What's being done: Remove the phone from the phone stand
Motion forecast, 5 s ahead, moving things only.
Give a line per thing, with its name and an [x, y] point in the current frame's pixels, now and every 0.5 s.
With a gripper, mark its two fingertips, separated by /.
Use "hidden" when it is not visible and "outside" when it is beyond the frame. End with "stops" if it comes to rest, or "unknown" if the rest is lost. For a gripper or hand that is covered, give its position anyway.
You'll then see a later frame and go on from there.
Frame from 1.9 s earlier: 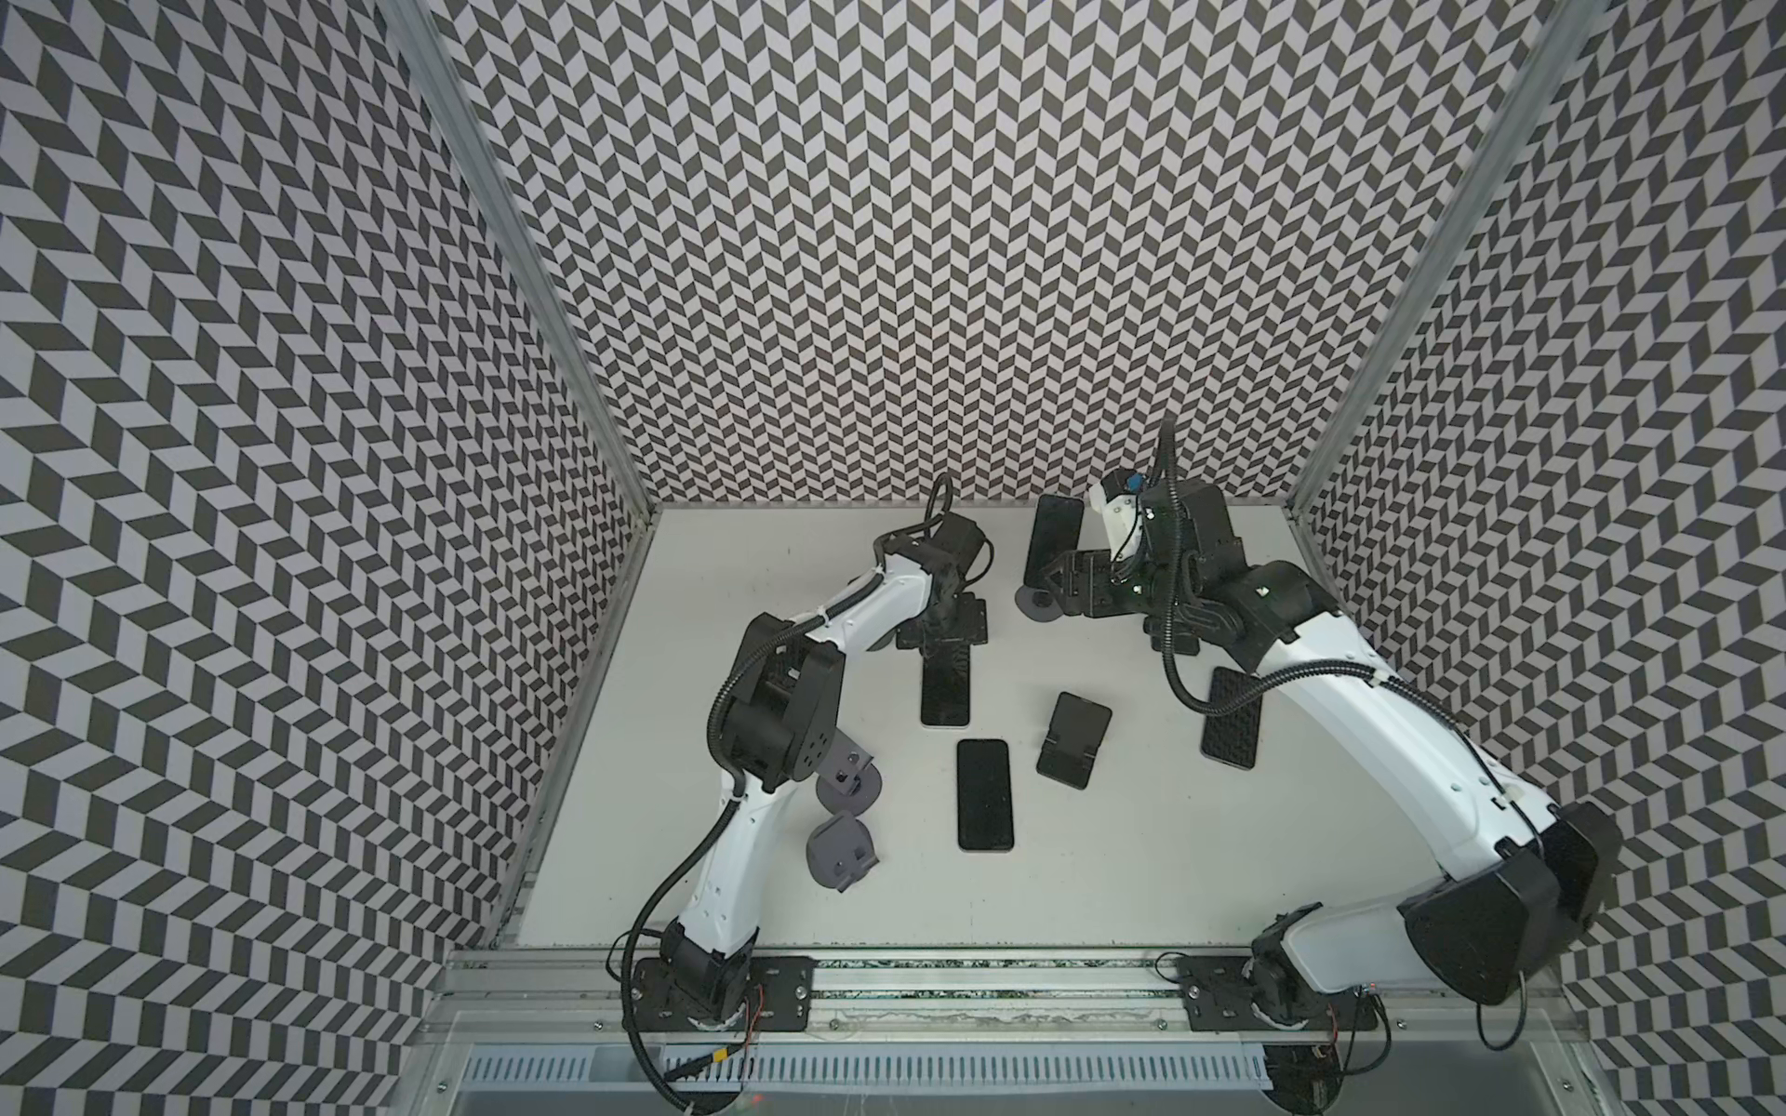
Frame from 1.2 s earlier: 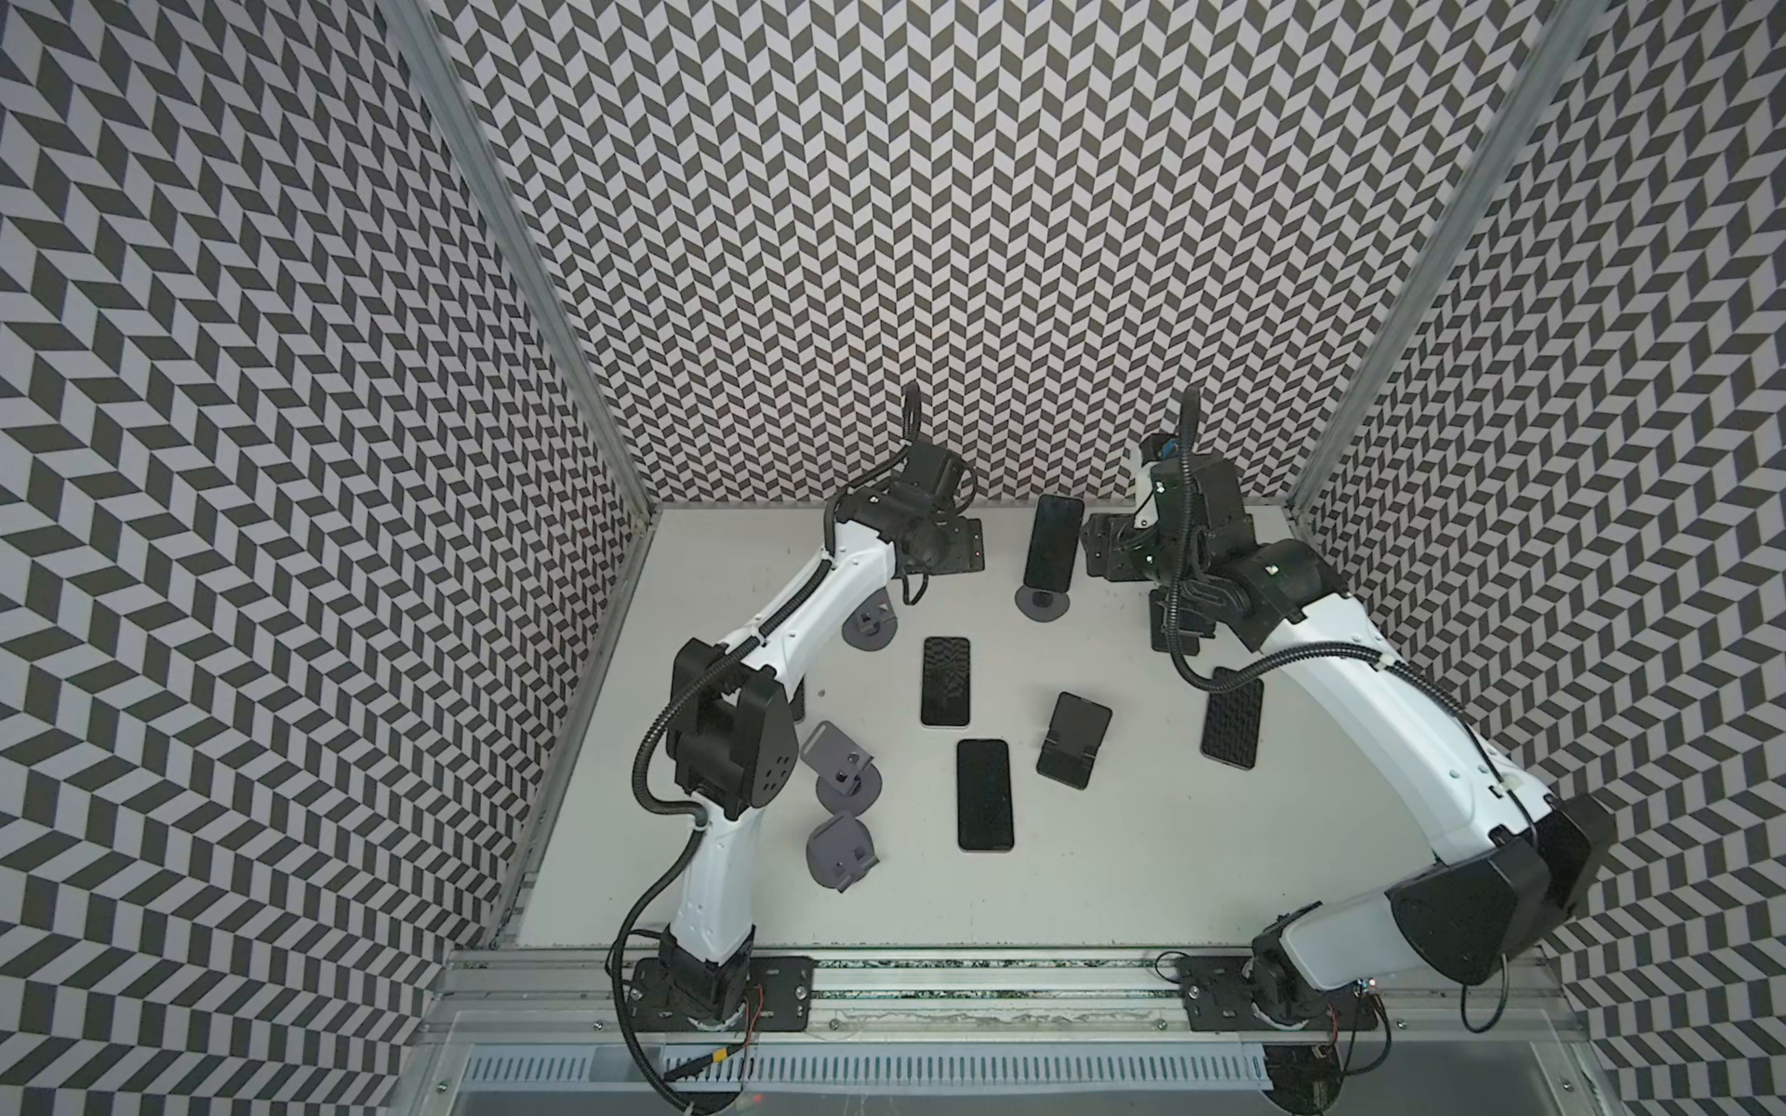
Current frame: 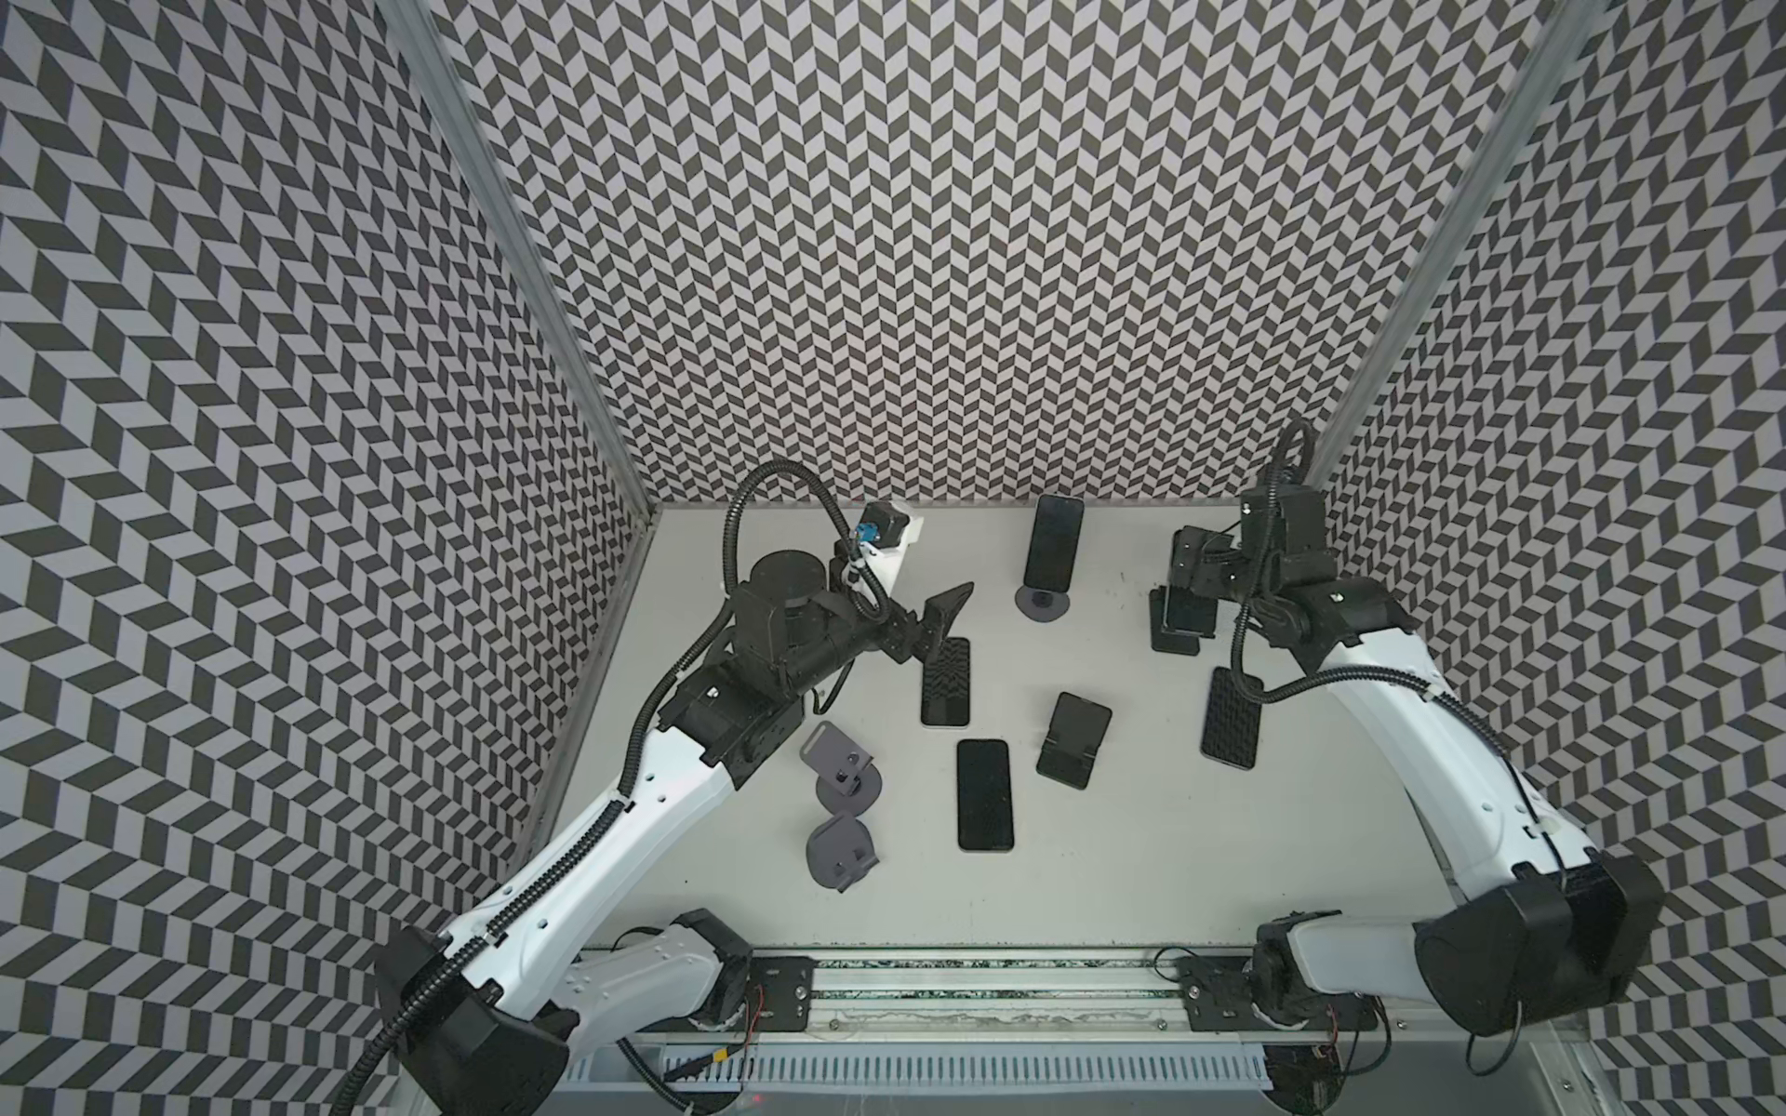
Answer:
left gripper: [974, 583]/[929, 658] [1002, 609]/[945, 684] [1023, 605]/[964, 665] [1043, 580]/[985, 633] [1037, 573]/[983, 624] [1029, 572]/[980, 622] [1020, 572]/[977, 622] [1019, 572]/[977, 622] [1019, 574]/[974, 624] [1019, 575]/[972, 627] [1017, 585]/[962, 639]
right gripper: [1178, 533]/[1172, 583] [1201, 526]/[1188, 574] [1185, 545]/[1178, 592] [1172, 533]/[1172, 578] [1165, 540]/[1170, 578] [1161, 546]/[1171, 580] [1163, 558]/[1208, 576] [1164, 561]/[1217, 575] [1166, 554]/[1219, 568] [1172, 539]/[1225, 551] [1155, 532]/[1211, 541]

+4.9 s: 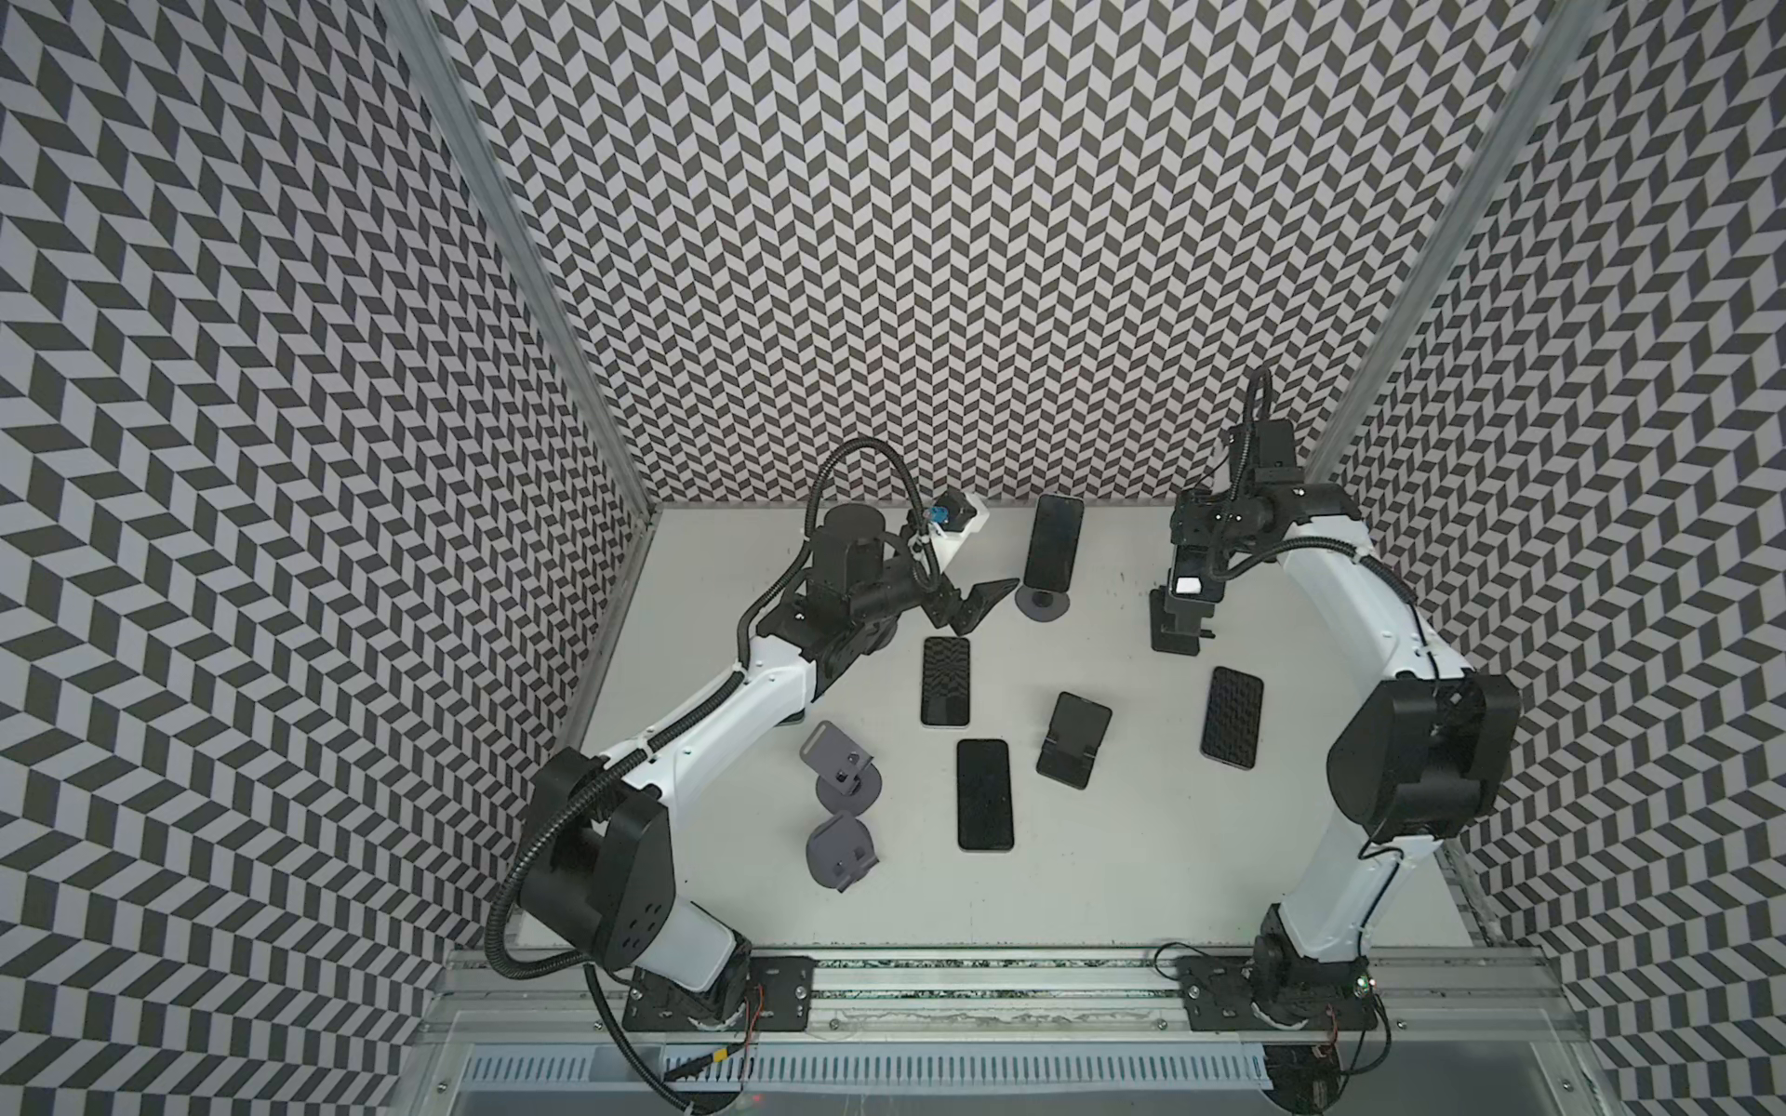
black smartphone: [1197, 550] [1127, 572] [1077, 611] [1052, 621] [1040, 632] [1037, 643] [1036, 654] [1035, 664] [1035, 673] [1036, 681] [1038, 688]
left gripper: [1019, 580]/[966, 633] [1010, 605]/[949, 664] [988, 617]/[935, 684] [981, 618]/[934, 687] [976, 627]/[929, 693] [967, 636]/[927, 700] [959, 642]/[925, 705] stops
right gripper: [1169, 527]/[1225, 538] [1097, 550]/[1155, 552] [1046, 589]/[1102, 586] [1019, 602]/[1078, 596] [1007, 612]/[1065, 607] [1003, 623]/[1062, 618] [1003, 634]/[1062, 629] [1002, 644]/[1061, 639] [1002, 653]/[1061, 648] [1003, 661]/[1061, 656] [1005, 669]/[1061, 663]

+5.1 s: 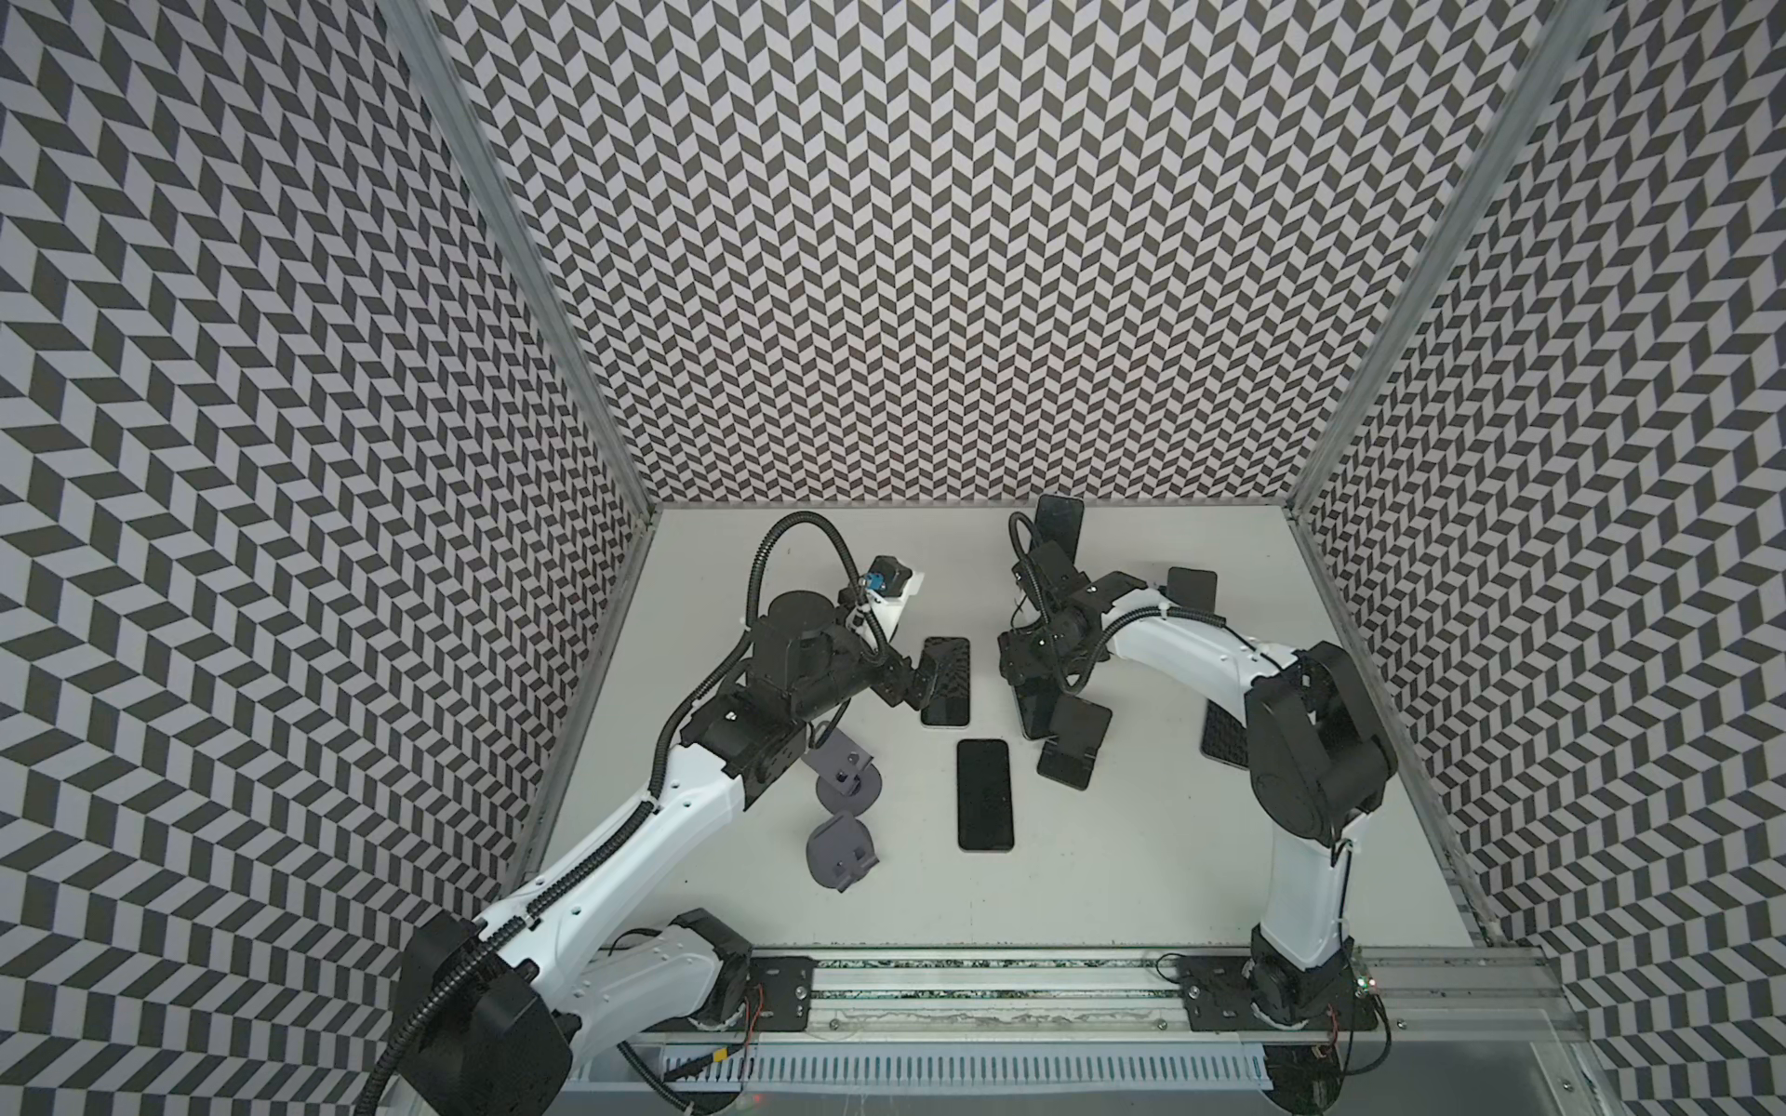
right gripper: [1005, 670]/[1061, 664] [995, 663]/[1054, 655] [987, 657]/[1045, 648] [985, 662]/[1044, 654] [983, 663]/[1048, 655] [980, 661]/[1054, 653] [977, 649]/[1060, 641] [974, 621]/[1053, 617] [976, 592]/[1052, 597] [984, 564]/[1054, 574] [1023, 529]/[1086, 540]

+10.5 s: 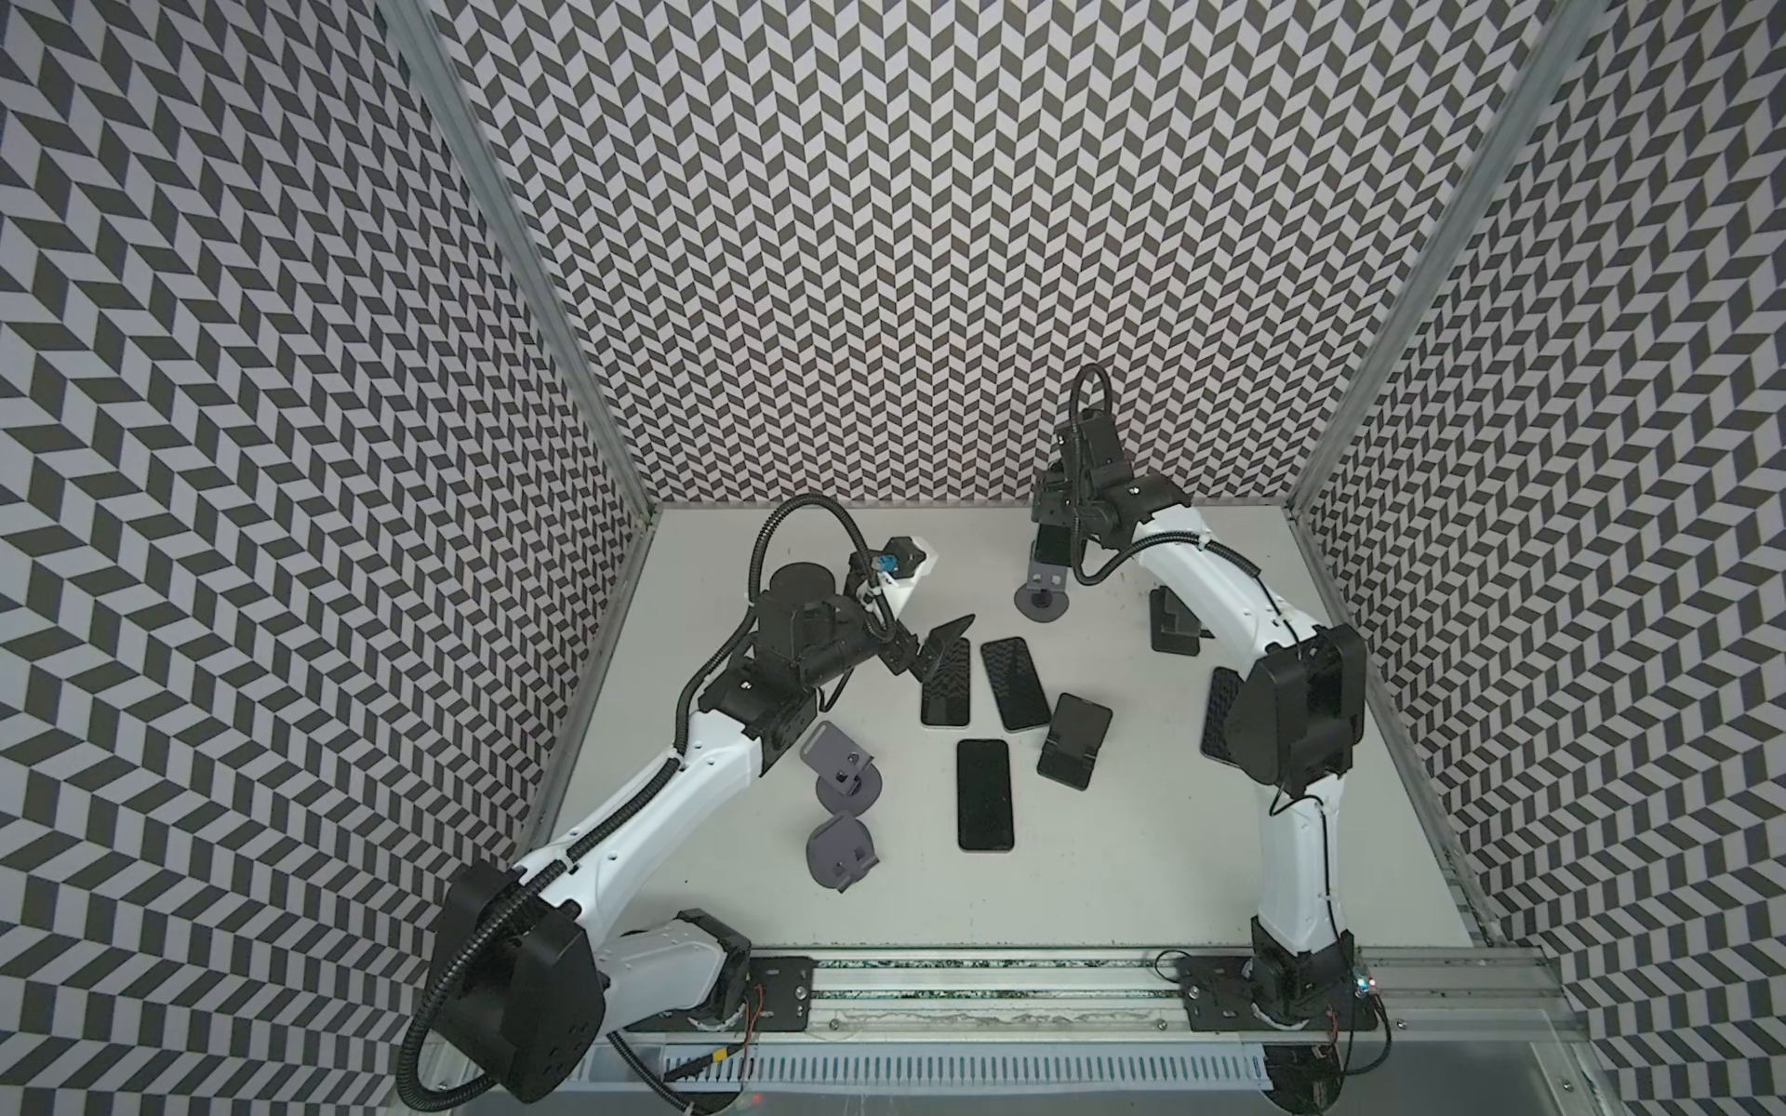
black smartphone: [1055, 519] [1080, 541] [1127, 591] [1120, 617] [1113, 631] stops
left gripper: [974, 614]/[924, 681] [1005, 614]/[949, 678] [1027, 617]/[968, 675] [1025, 610]/[973, 668] [1024, 603]/[977, 662] [1022, 607]/[977, 663] [1021, 610]/[974, 666] [1021, 611]/[971, 667] [1015, 608]/[964, 664] [996, 593]/[949, 654] [913, 531]/[894, 603]
right gripper: [1032, 513]/[1083, 522] [1055, 533]/[1108, 541] [1102, 580]/[1155, 586] [1093, 604]/[1148, 607] [1085, 614]/[1141, 617] [1083, 618]/[1139, 621] [1083, 619]/[1139, 622] [1083, 619]/[1139, 622] [1077, 619]/[1147, 622] [1079, 614]/[1148, 618] [1090, 587]/[1151, 596]

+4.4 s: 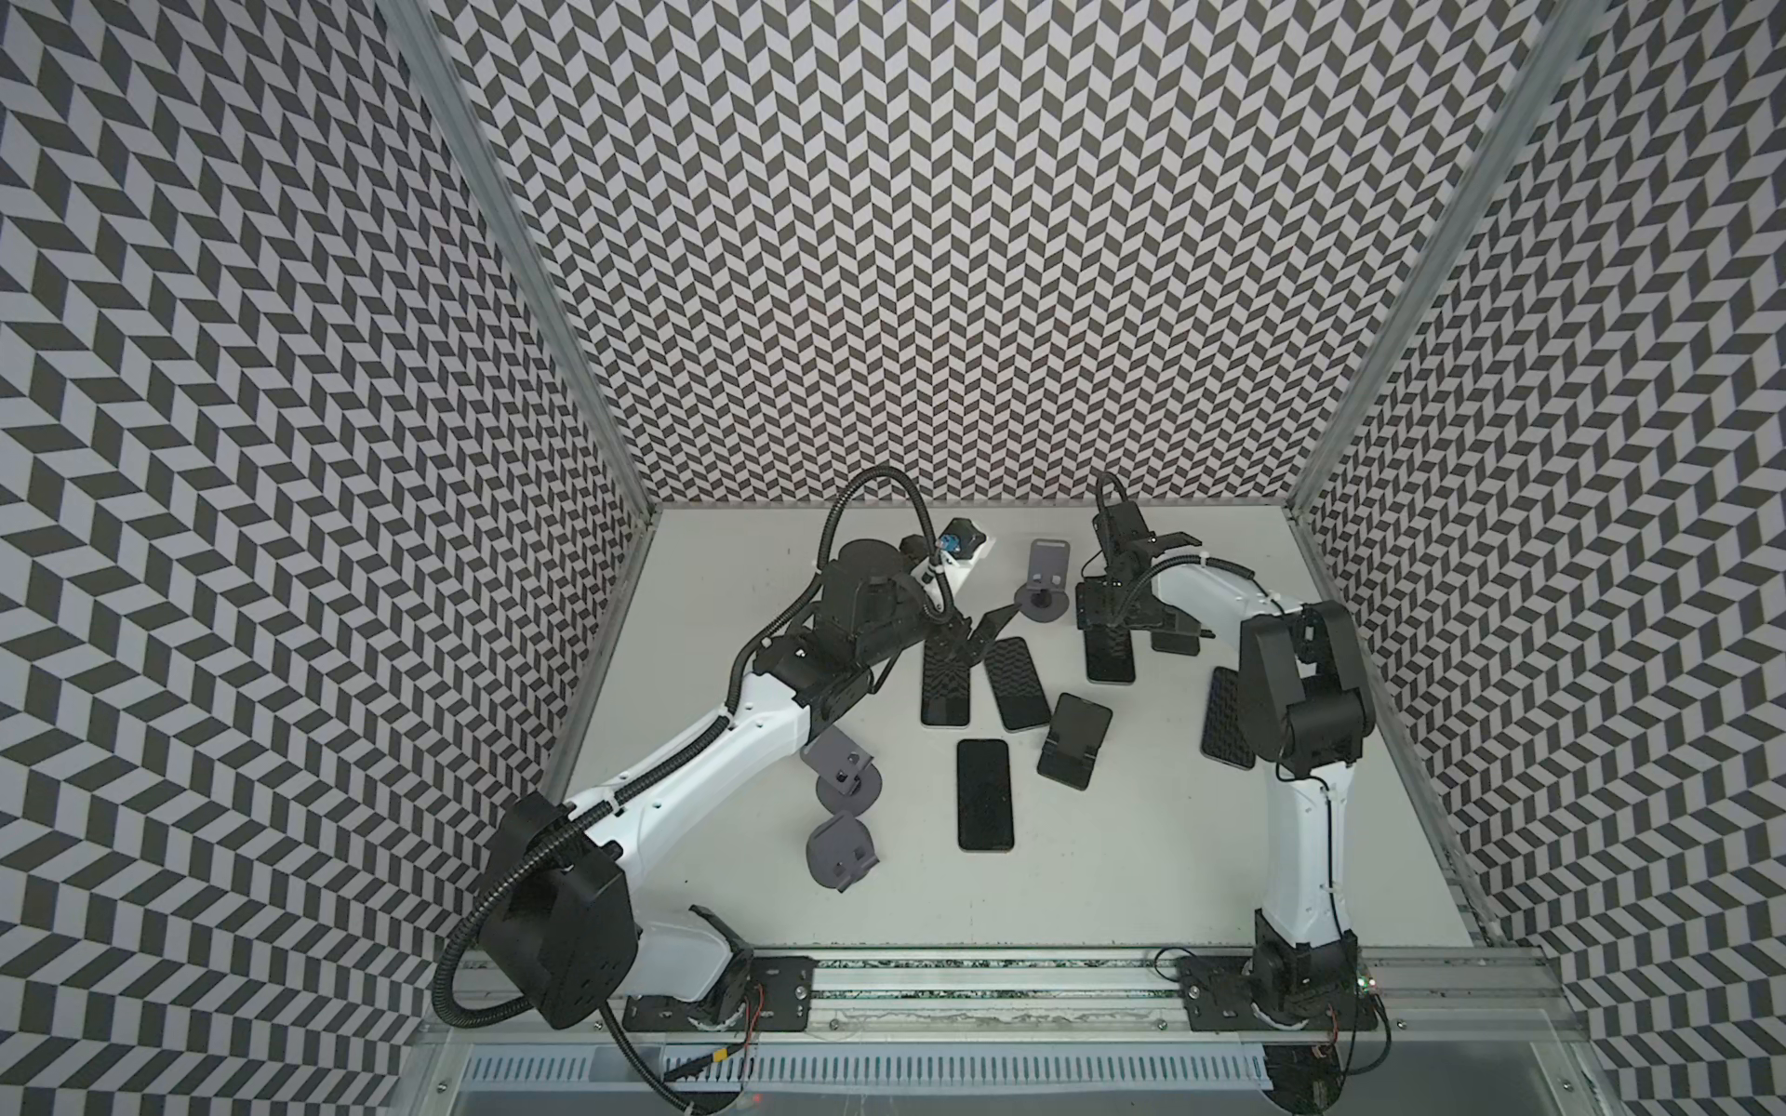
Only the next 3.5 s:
left gripper: [1013, 605]/[960, 664] [929, 544]/[905, 613] [762, 519]/[781, 589] [744, 570]/[760, 638] [745, 615]/[756, 675] [772, 652]/[777, 696] [787, 667]/[793, 706] [790, 667]/[795, 706]
right gripper: [1077, 619]/[1147, 622] [1088, 592]/[1151, 600] [1119, 538]/[1161, 558] [1189, 586]/[1199, 638] [1222, 625]/[1216, 696] [1199, 654]/[1199, 720] stops

